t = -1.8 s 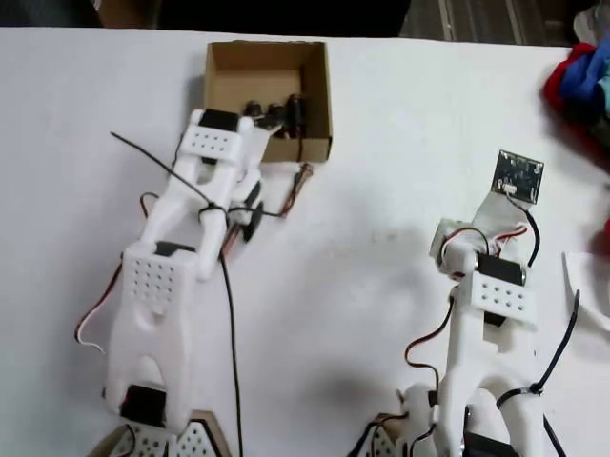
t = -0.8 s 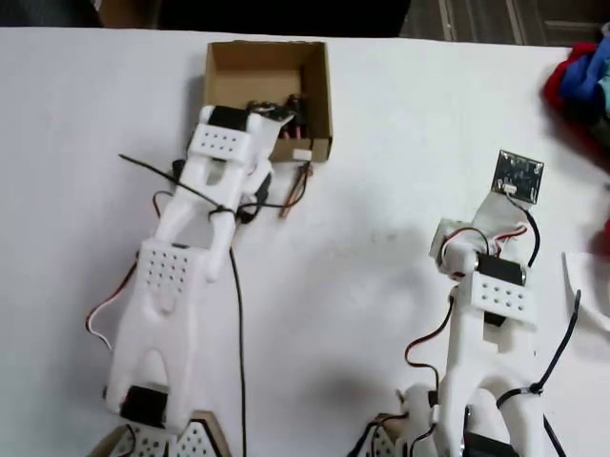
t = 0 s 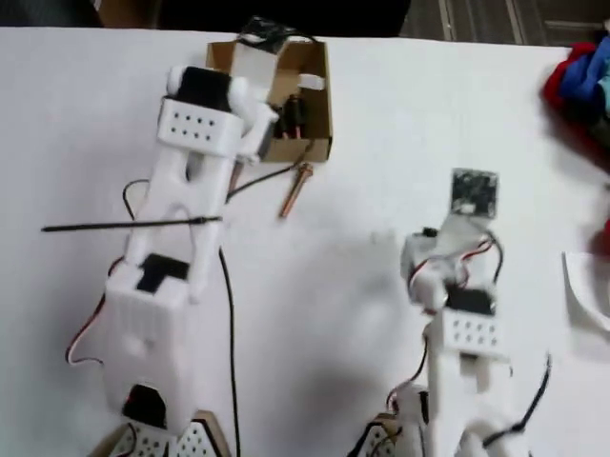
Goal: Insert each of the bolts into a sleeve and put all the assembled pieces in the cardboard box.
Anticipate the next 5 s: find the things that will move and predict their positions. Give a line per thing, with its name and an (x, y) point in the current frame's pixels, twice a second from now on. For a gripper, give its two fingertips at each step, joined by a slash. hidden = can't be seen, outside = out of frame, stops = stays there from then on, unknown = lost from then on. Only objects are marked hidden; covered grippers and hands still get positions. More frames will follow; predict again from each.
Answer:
copper bolt: (242, 159) (251, 159) (250, 144) (280, 139) (314, 121) (333, 132) (342, 134) (342, 136) (341, 144) (340, 155) (342, 143)
black sleeve: (430, 239) (389, 229) (366, 218) (354, 205) (350, 200) (346, 201) (344, 201) (346, 199) (348, 198) (351, 200) (354, 194)
left gripper: (240, 146)/(253, 150) (250, 144)/(264, 150) (247, 127)/(266, 133) (277, 123)/(299, 132) (307, 113)/(329, 119) (327, 126)/(349, 133) (336, 126)/(358, 134) (335, 127)/(358, 135) (335, 135)/(358, 144) (336, 145)/(358, 153) (336, 134)/(359, 142)
right gripper: (421, 237)/(437, 238) (380, 226)/(398, 224) (356, 216)/(376, 212) (343, 203)/(364, 198) (338, 198)/(360, 193) (334, 199)/(357, 193) (333, 200)/(355, 193) (335, 197)/(357, 190) (338, 195)/(360, 189) (340, 195)/(362, 189) (343, 188)/(365, 182)

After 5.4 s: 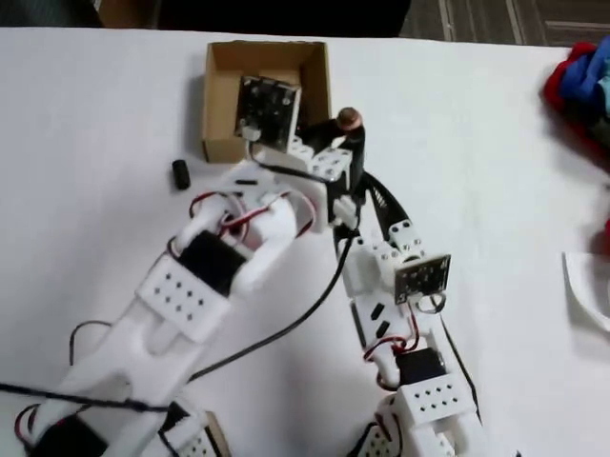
copper bolt: (343, 133) (359, 142) (368, 158) (372, 171) (372, 179) (372, 188) (352, 163) (326, 130) (285, 104) (266, 85) (246, 95)
black sleeve: (356, 189) (370, 186) (378, 184) (378, 183) (375, 183) (372, 183) (351, 157) (325, 124) (284, 98) (264, 78) (245, 88)
left gripper: (336, 126)/(359, 133) (351, 132)/(373, 137) (360, 144)/(384, 150) (352, 138)/(378, 144) (330, 118)/(359, 122) (308, 99)/(339, 101) (222, 116)/(256, 117) (121, 142)/(156, 141) (109, 168)/(142, 167) (117, 189)/(148, 190) (118, 192)/(150, 194)
right gripper: (345, 182)/(367, 176) (358, 180)/(380, 175) (367, 177)/(388, 173) (367, 176)/(389, 172) (365, 175)/(386, 171) (362, 174)/(383, 171) (341, 150)/(361, 147) (316, 120)/(334, 117) (276, 96)/(293, 92) (256, 75)/(273, 72) (236, 85)/(253, 82)

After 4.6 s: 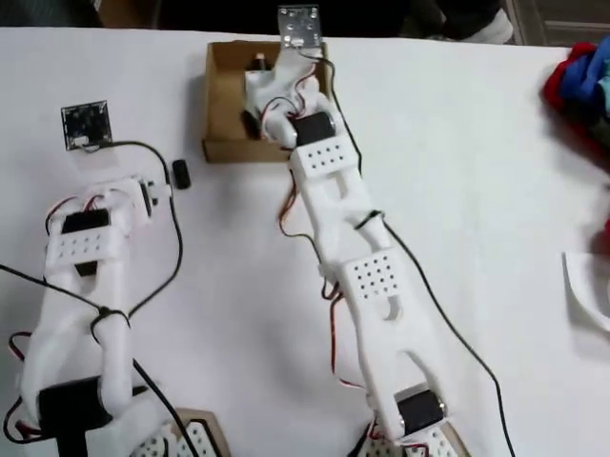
copper bolt: (264, 81) (242, 99) (237, 109) (233, 116) (232, 115) (230, 120) (226, 125) stops
black sleeve: (262, 74) (240, 91) (235, 101) (231, 108) (230, 107) (228, 113) (224, 117) stops
right gripper: (254, 70)/(271, 68) (232, 89)/(249, 86) (227, 99)/(244, 95) (223, 106)/(240, 102) (221, 105)/(238, 101) (219, 108)/(245, 101) (239, 84)/(259, 81) (291, 93)/(308, 90) (244, 127)/(260, 121) (197, 160)/(213, 152) (174, 176)/(190, 167)

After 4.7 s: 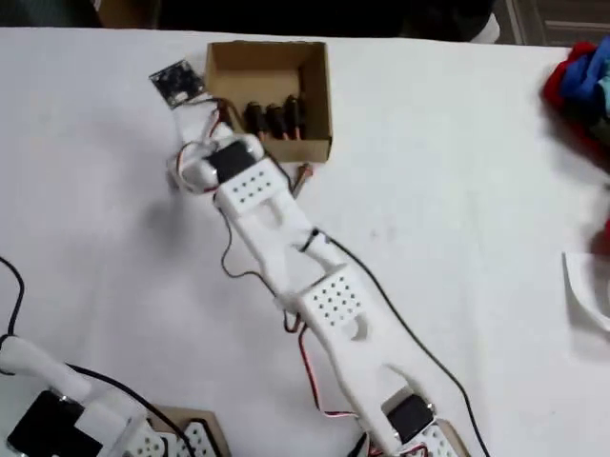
black sleeve: hidden hidden hidden (171, 182) (167, 182) (166, 182) hidden (154, 190) hidden (175, 149) hidden
right gripper: (178, 173)/(193, 165) (171, 178)/(188, 168) (163, 184)/(182, 171) (164, 189)/(180, 175) (188, 188)/(202, 176) (164, 173)/(181, 158) (143, 175)/(161, 159) (155, 196)/(165, 184) (177, 186)/(188, 176) (171, 155)/(185, 145) (194, 175)/(206, 165)

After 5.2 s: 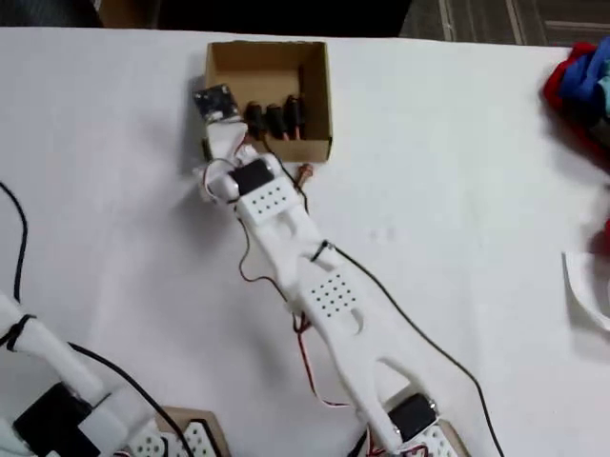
left gripper: outside outside outside outside outside (79, 220)/(109, 214) (71, 223)/(101, 216) (64, 225)/(95, 217) stops
right gripper: (203, 184)/(214, 173) (222, 201)/(228, 189) (241, 218)/(242, 204) (246, 225)/(245, 211) (248, 228)/(244, 215) (249, 232)/(244, 219) (249, 238)/(244, 225) (248, 243)/(243, 230) (246, 245)/(241, 231) (246, 242)/(242, 229) (247, 233)/(243, 220)

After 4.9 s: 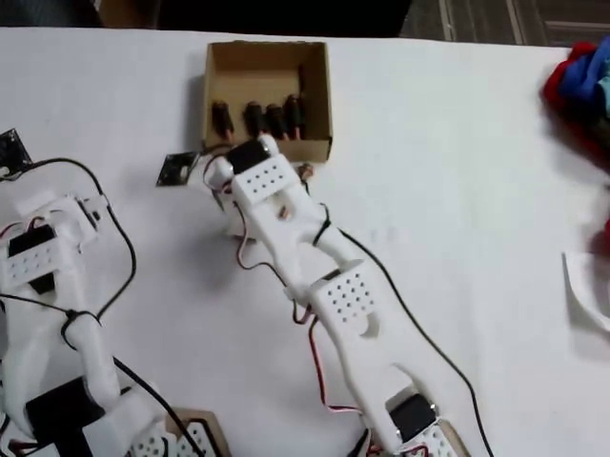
black sleeve: hidden hidden hidden hidden hidden hidden hidden (403, 203) (412, 217) stops
left gripper: (63, 224)/(93, 215) (63, 224)/(93, 215) (63, 224)/(93, 215) (63, 224)/(93, 215) (63, 224)/(93, 215) (69, 222)/(99, 214) (167, 203)/(199, 207) (247, 182)/(277, 190) (276, 172)/(304, 181) (288, 177)/(314, 187) (288, 182)/(311, 192)
right gripper: (247, 233)/(243, 220) (246, 232)/(243, 218) (245, 230)/(242, 217) (245, 227)/(244, 214) (253, 221)/(253, 208) (239, 181)/(245, 169) (338, 173)/(351, 166) (395, 203)/(411, 201) (403, 215)/(419, 215) stops

